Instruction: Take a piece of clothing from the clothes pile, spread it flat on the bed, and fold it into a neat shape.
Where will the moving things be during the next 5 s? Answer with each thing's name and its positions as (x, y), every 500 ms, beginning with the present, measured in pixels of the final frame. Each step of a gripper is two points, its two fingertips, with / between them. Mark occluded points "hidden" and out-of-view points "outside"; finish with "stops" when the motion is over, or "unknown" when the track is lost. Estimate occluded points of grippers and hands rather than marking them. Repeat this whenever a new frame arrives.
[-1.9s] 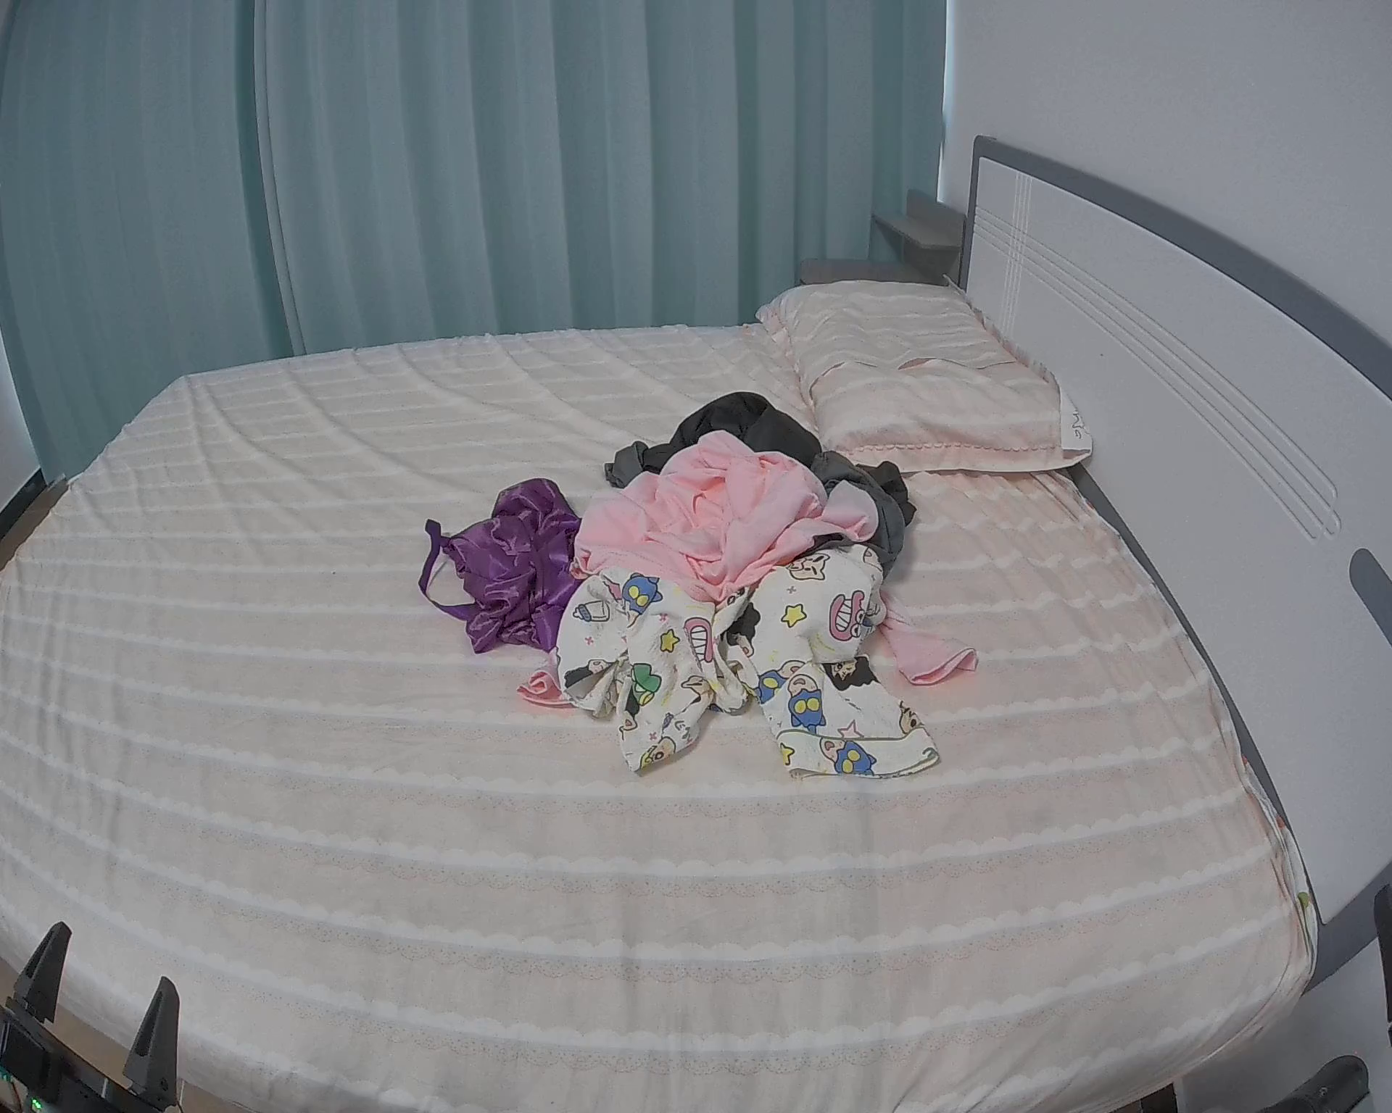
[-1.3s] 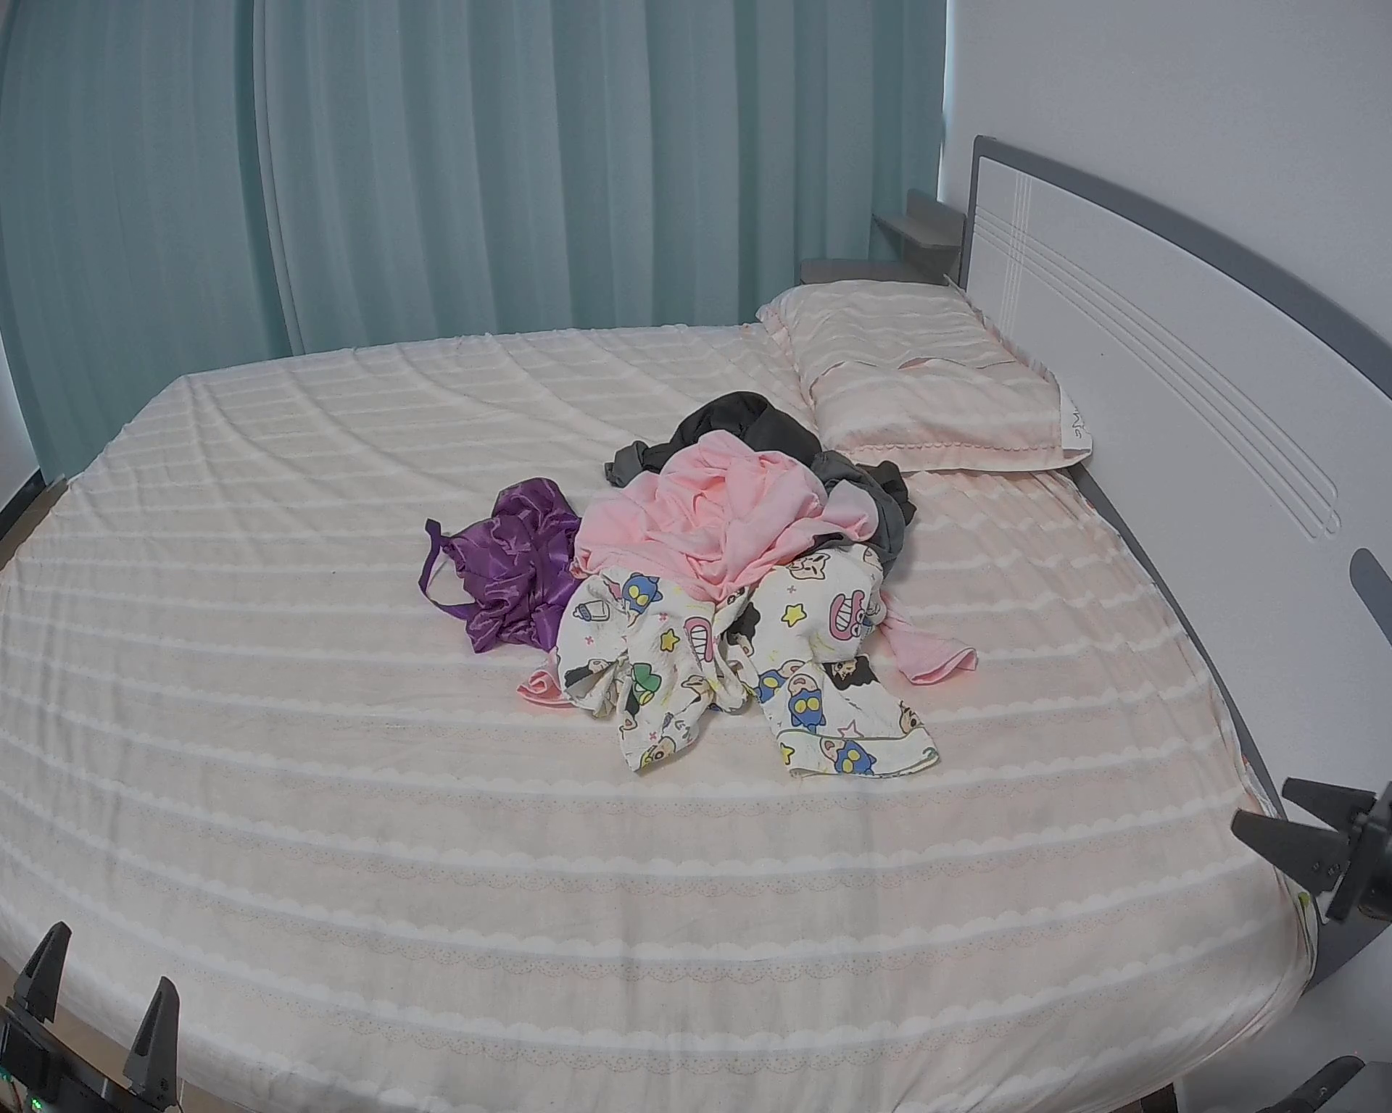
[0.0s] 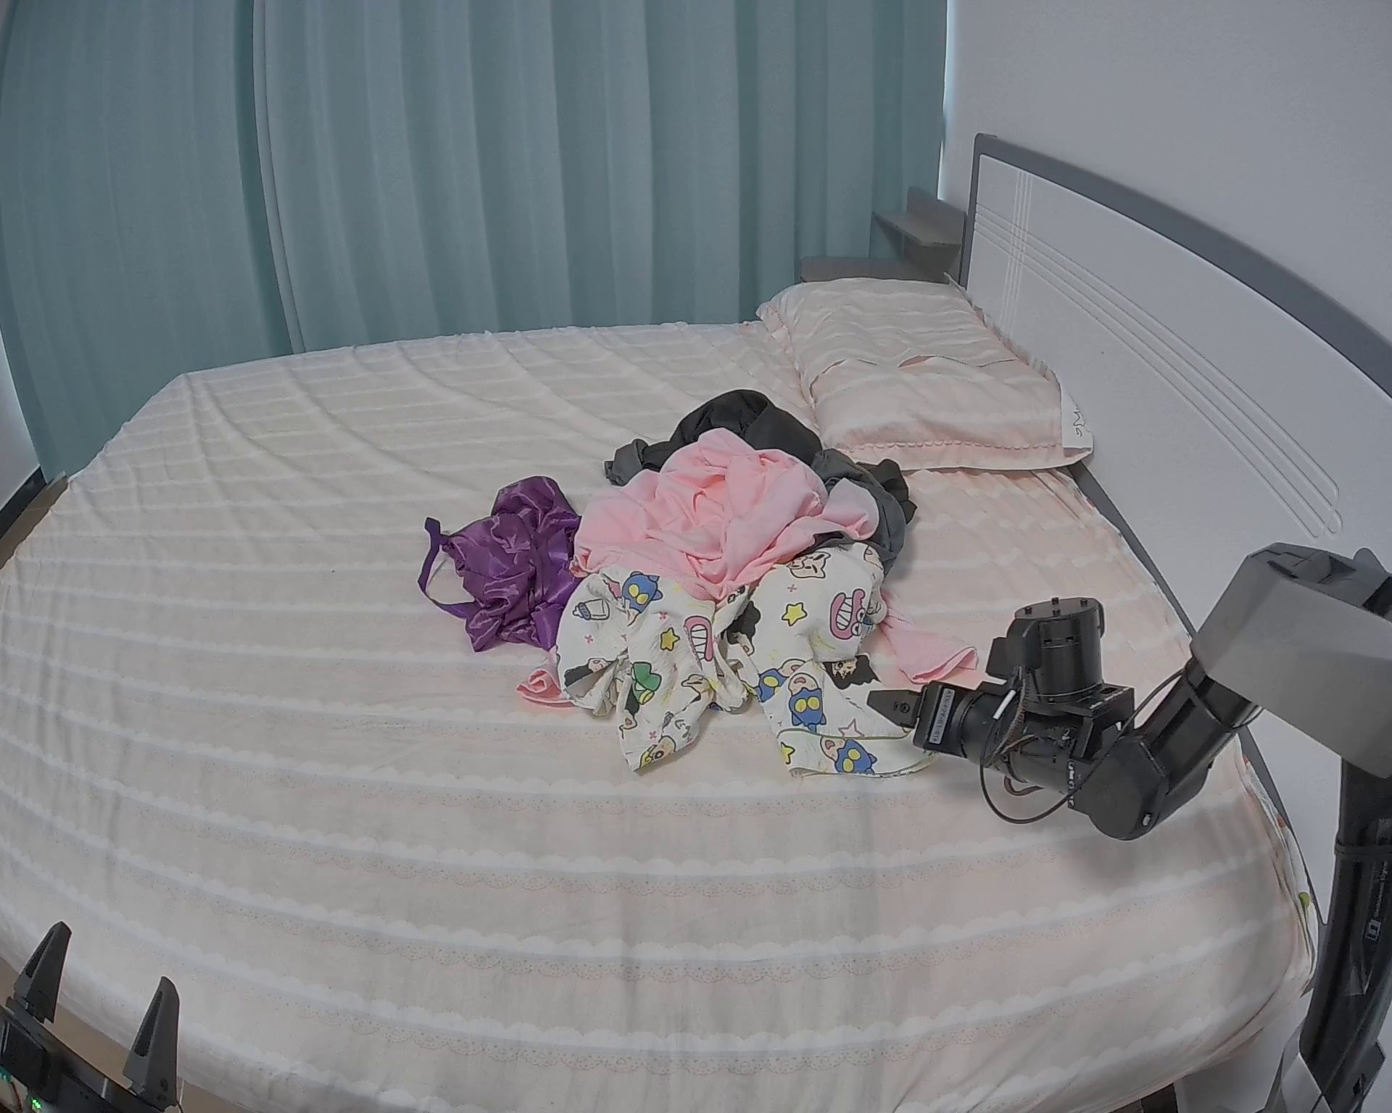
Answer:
white cartoon-print pajama shirt: (744, 656) (744, 656) (744, 656) (744, 656) (744, 656) (747, 660) (760, 679) (773, 697) (780, 706) stops
robot's left gripper: (67, 927)/(165, 980) (67, 927)/(165, 980) (67, 927)/(165, 980) (67, 927)/(165, 980) (67, 927)/(165, 980) (67, 927)/(165, 980) (67, 927)/(165, 980) (67, 927)/(165, 980) (67, 925)/(167, 982) (60, 805)/(145, 868) (294, 792)/(407, 857)
robot's right gripper: (877, 696)/(959, 716) (812, 712)/(896, 727) (775, 724)/(862, 736) (865, 702)/(948, 721) (818, 713)/(903, 727) (773, 733)/(838, 740) (822, 748)/(828, 749) (875, 818)/(880, 819) (961, 865)/(966, 867) (987, 844)/(991, 845) (1012, 799)/(1016, 801)

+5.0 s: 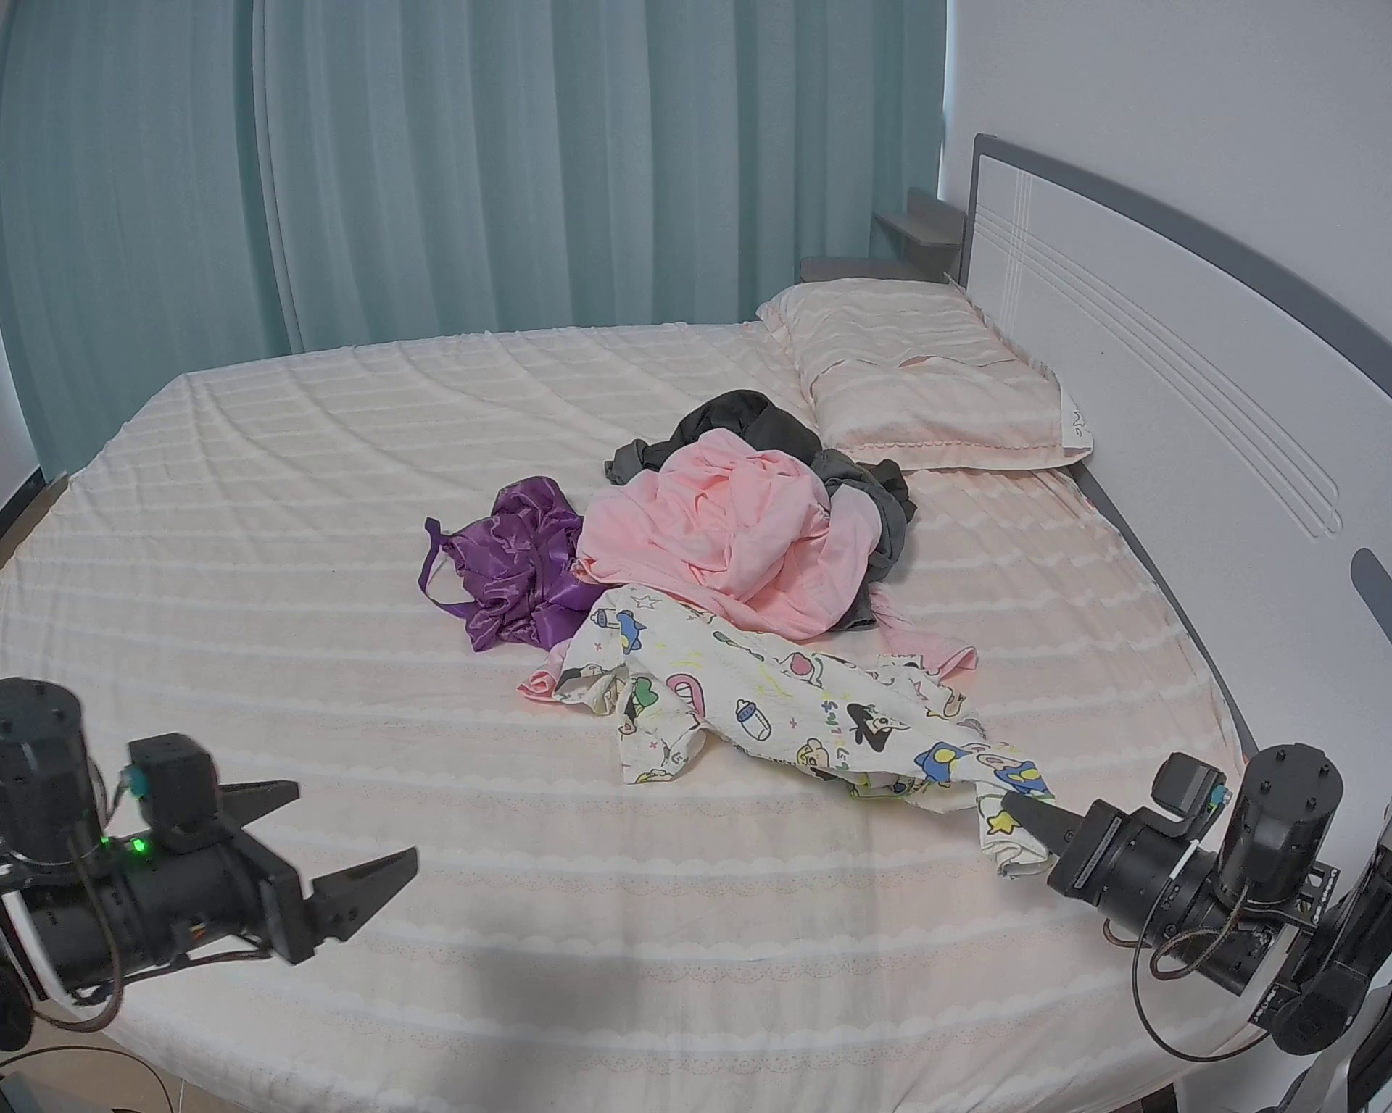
white cartoon-print pajama shirt: (785, 711) (795, 706) (803, 702) (805, 703) (805, 705) (808, 707) (811, 709) (807, 716) (804, 724) (796, 741) (793, 749)
robot's left gripper: (294, 792)/(407, 857) (460, 786)/(581, 825) (542, 773)/(655, 796) (578, 756)/(684, 761) (604, 744)/(704, 747) (649, 732)/(680, 732) (618, 740)/(623, 740) (510, 756)/(517, 754) (407, 668)/(414, 665) (404, 689)/(411, 687) (415, 707)/(421, 705)
robot's right gripper: (1012, 799)/(1016, 801) (1033, 752)/(1036, 755) (1055, 718)/(1059, 720) (1058, 709)/(1061, 712) (1059, 702)/(1063, 705) (1065, 696)/(1068, 699) (1066, 700)/(1069, 702) (1070, 705)/(1074, 707) (1090, 603)/(1094, 605) (1079, 656)/(1083, 658) (1069, 672)/(1074, 674)

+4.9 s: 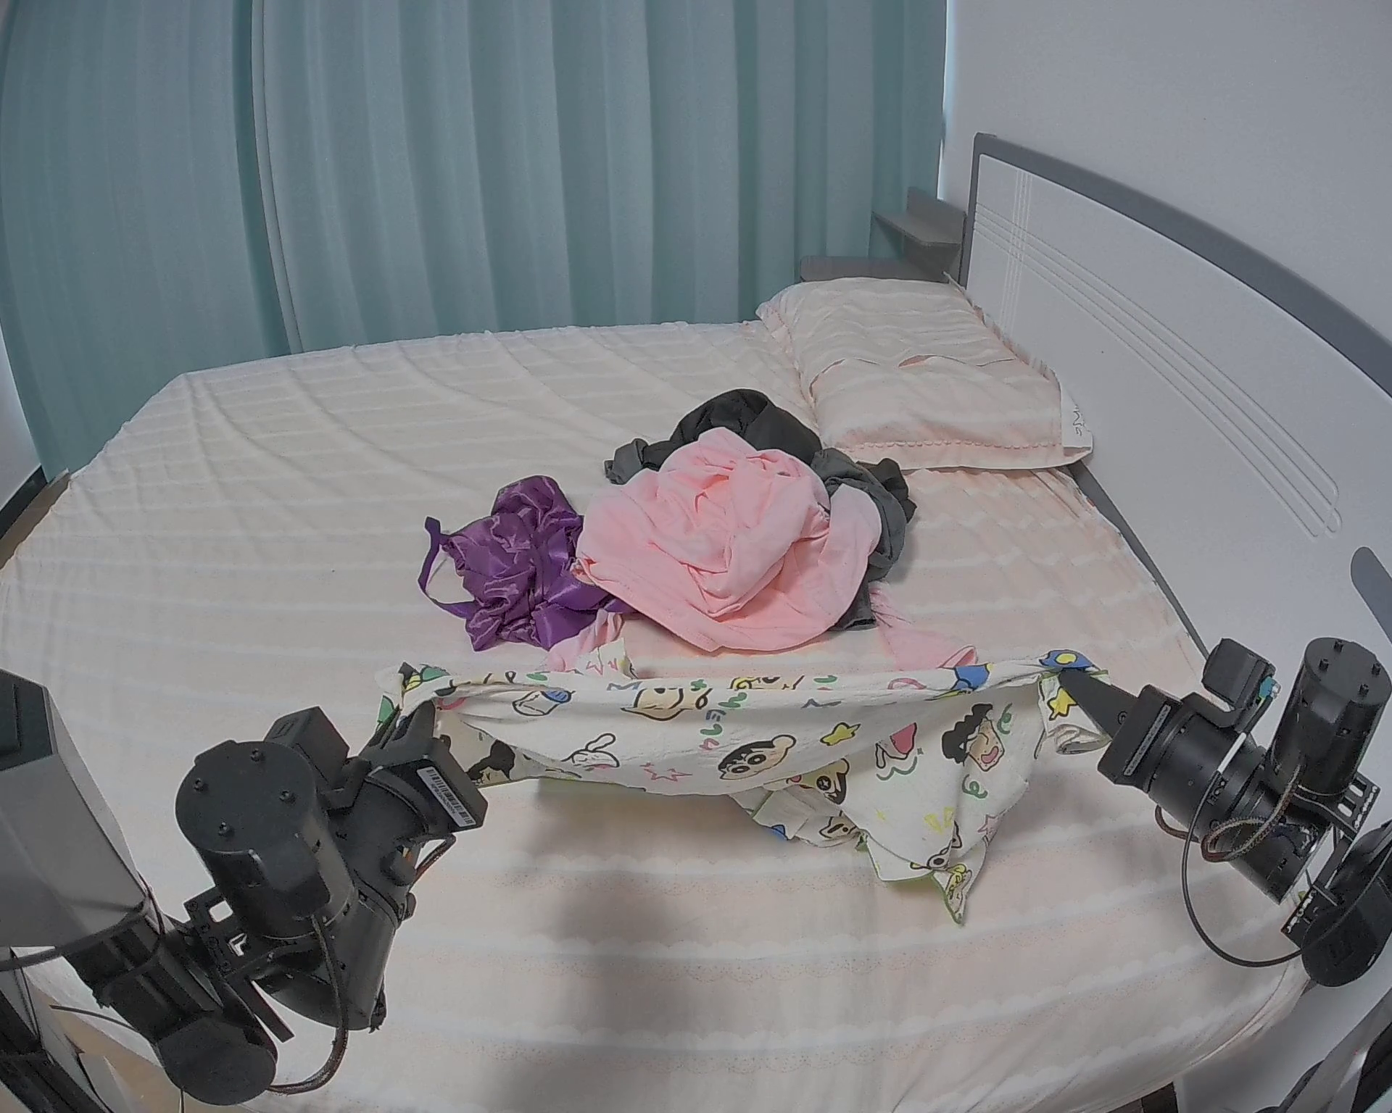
white cartoon-print pajama shirt: (794, 752) (790, 737) (772, 713) (786, 720) (800, 727) (813, 735) (827, 743) (841, 751) (846, 752) (848, 752) (838, 735)
robot's right gripper: (1070, 673)/(1074, 675) (1070, 672)/(1074, 673) (1070, 672)/(1074, 674) (1071, 668)/(1076, 670) (1074, 664)/(1078, 666) (1075, 658)/(1079, 659) (1075, 658)/(1079, 660) (1076, 656)/(1081, 658) (1087, 643)/(1091, 645) (1093, 636)/(1097, 638) (1096, 632)/(1099, 634)

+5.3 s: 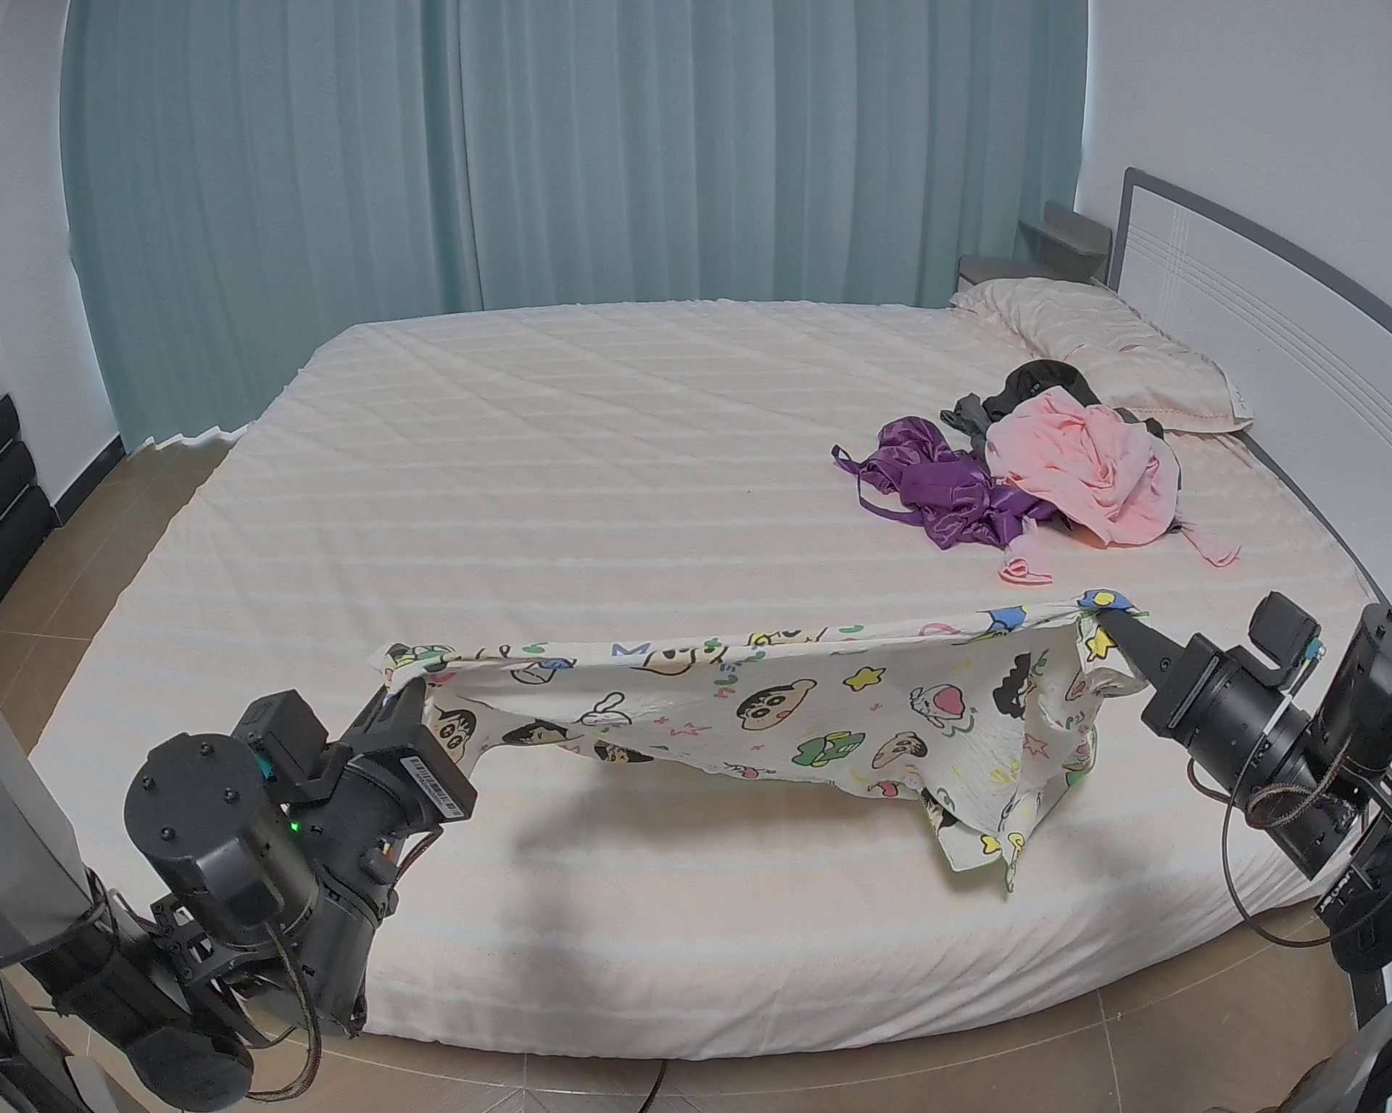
white cartoon-print pajama shirt: (822, 709) (798, 690) (776, 680) (730, 651) (739, 645) (747, 638) (739, 659) (705, 721) (671, 782) (652, 801) (643, 799)
robot's left gripper: (400, 680)/(407, 678) (356, 637)/(363, 635) (300, 575)/(307, 573) (220, 488)/(227, 485) (202, 479)/(209, 475) (260, 461)/(268, 457) (325, 464)/(332, 461) (363, 480)/(369, 478) (408, 524)/(414, 522) (407, 515)/(416, 512) (330, 546)/(433, 512)
robot's right gripper: (1111, 611)/(1115, 613) (1149, 576)/(1152, 578) (1209, 534)/(1211, 536) (1275, 430)/(1276, 434) (1292, 422)/(1292, 424) (1249, 377)/(1250, 380) (1175, 374)/(1177, 377) (1122, 376)/(1124, 378) (1027, 522)/(1028, 523) (967, 611)/(969, 612) (930, 660)/(932, 661)

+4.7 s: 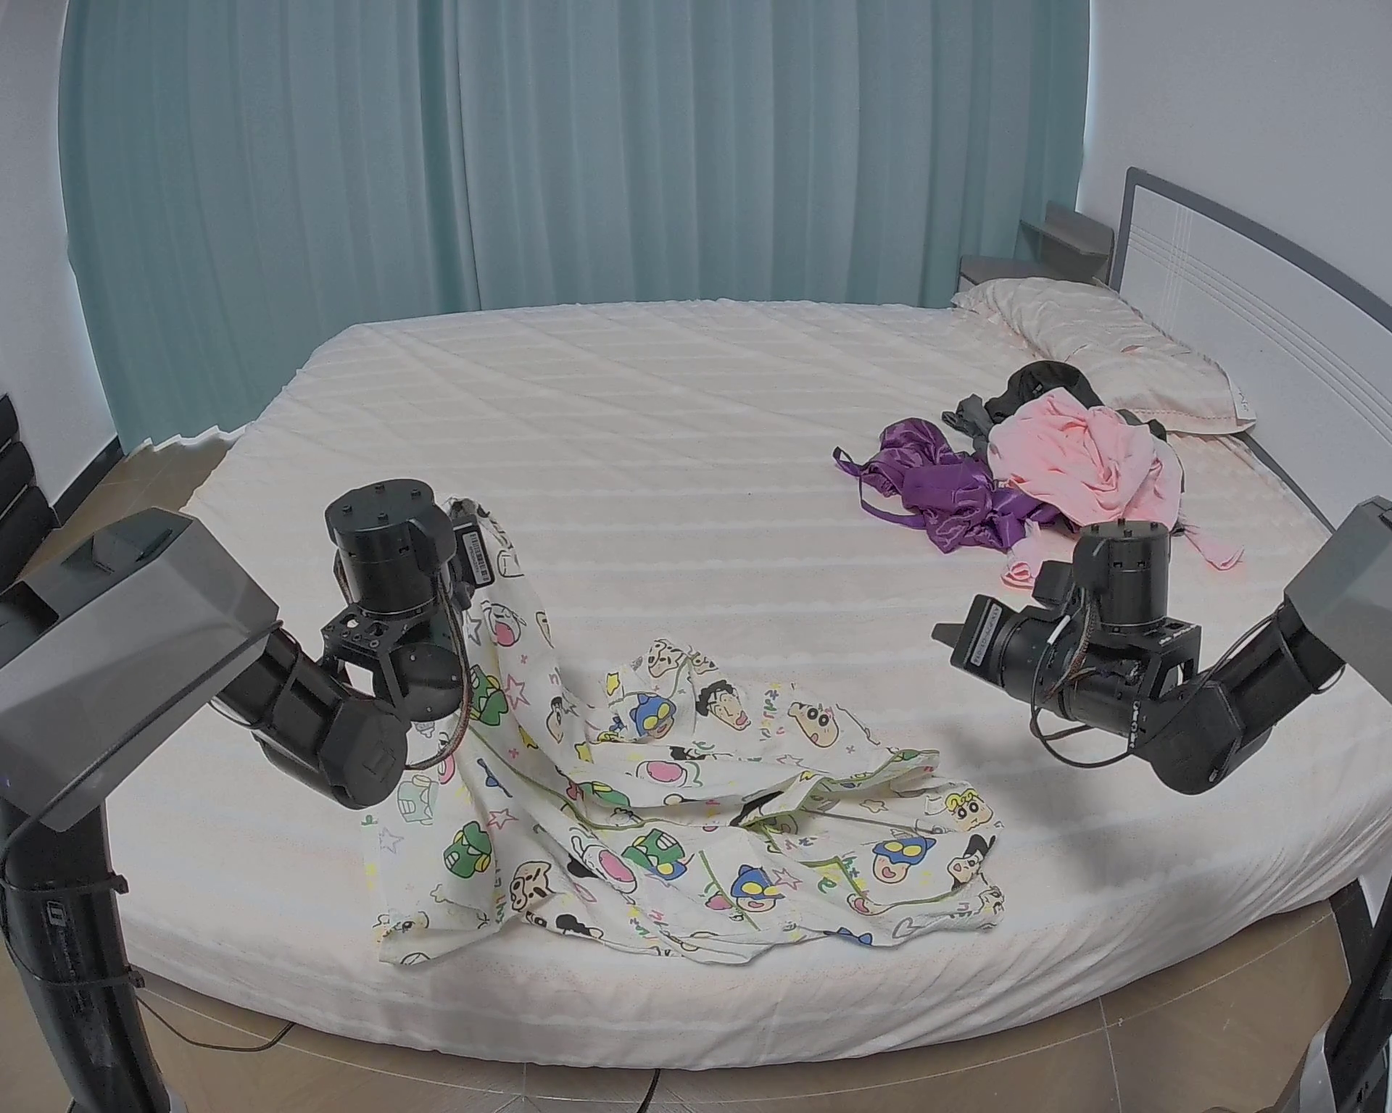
robot's left gripper: (370, 533)/(448, 509) (302, 563)/(405, 534) (281, 561)/(388, 542) (281, 515)/(389, 499) (294, 532)/(399, 513) (293, 554)/(394, 530) (256, 681)/(354, 637) (261, 764)/(351, 707) (269, 778)/(360, 723) (286, 786)/(378, 729) (288, 788)/(380, 732)
robot's right gripper: (940, 631)/(941, 632) (928, 670)/(929, 671) (929, 683)/(931, 684) (926, 690)/(928, 690) (925, 693)/(927, 693) (924, 694)/(926, 695) (901, 664)/(903, 665) (814, 689)/(816, 689) (784, 676)/(809, 680) (752, 688)/(832, 694) (804, 683)/(807, 684)

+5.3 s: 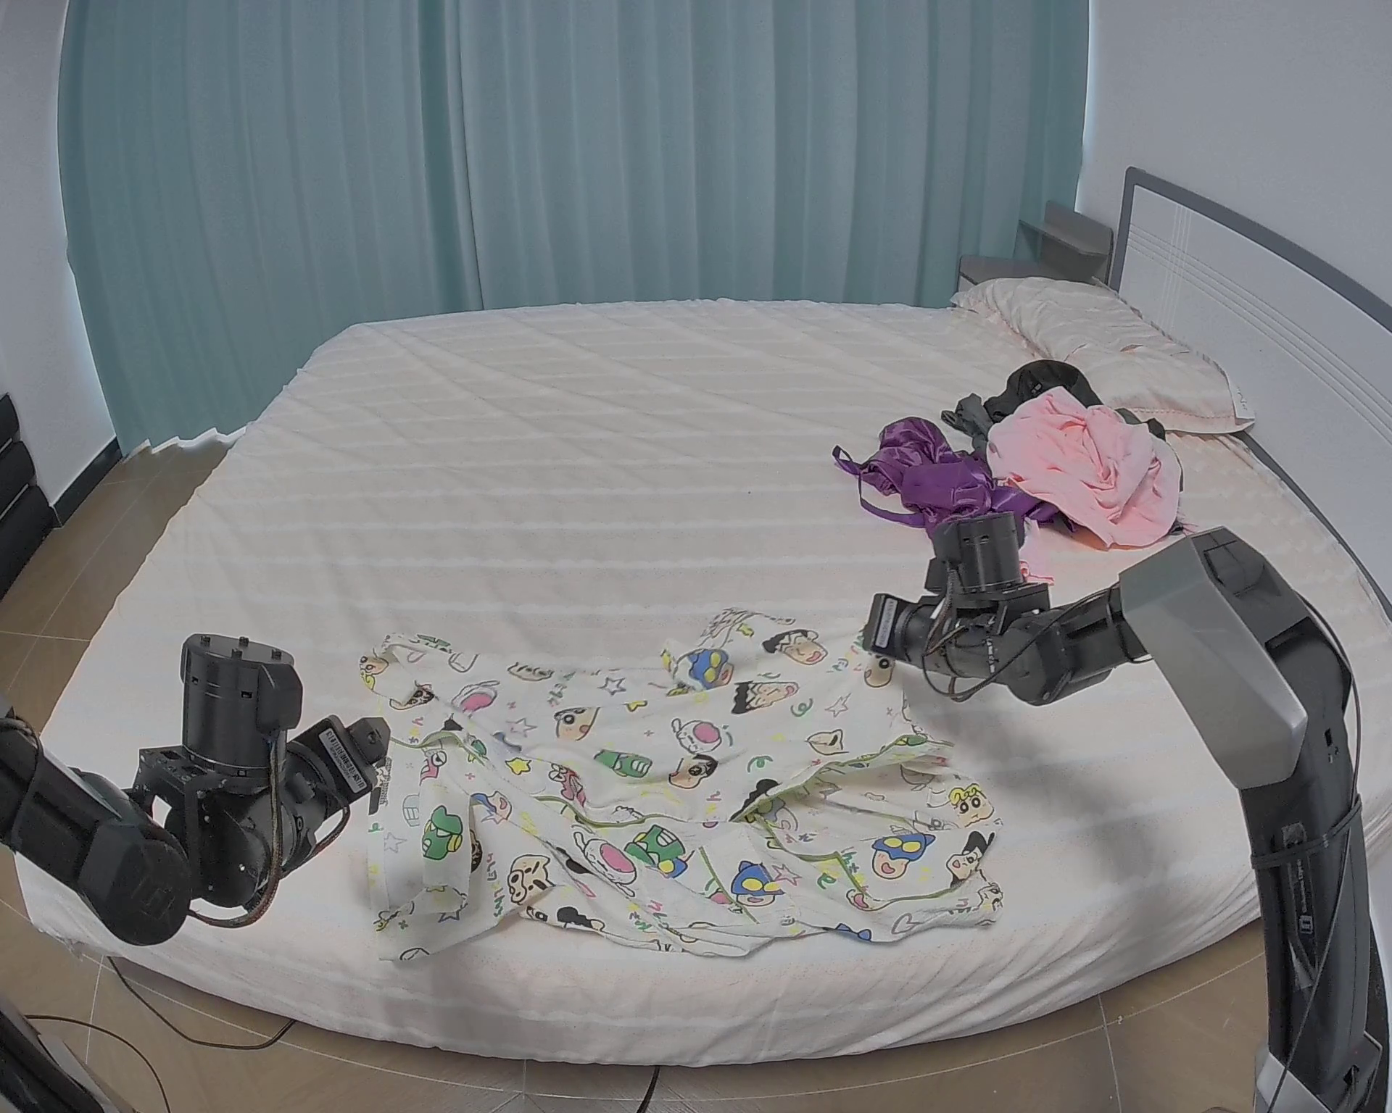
white cartoon-print pajama shirt: (670, 789) (707, 770) (736, 757) (731, 772) (726, 787) (725, 814) (723, 846) stops
robot's left gripper: (288, 787)/(380, 730) (288, 785)/(380, 728) (289, 786)/(380, 730) (292, 771)/(382, 711) (302, 751)/(388, 683) (310, 753)/(394, 683) (315, 761)/(399, 693) (352, 721)/(439, 658) (416, 684)/(505, 638) (450, 717)/(537, 683) (482, 697)/(486, 696)
robot's right gripper: (870, 632)/(874, 633) (973, 582)/(976, 583) (1029, 547)/(1033, 550) (1008, 581)/(1070, 618) (1016, 626)/(1084, 658) (1013, 635)/(1080, 670) (1007, 638)/(1075, 675) (1004, 658)/(1067, 703) (1005, 680)/(1067, 724) (1002, 688)/(1064, 731) (1001, 693)/(1063, 735)

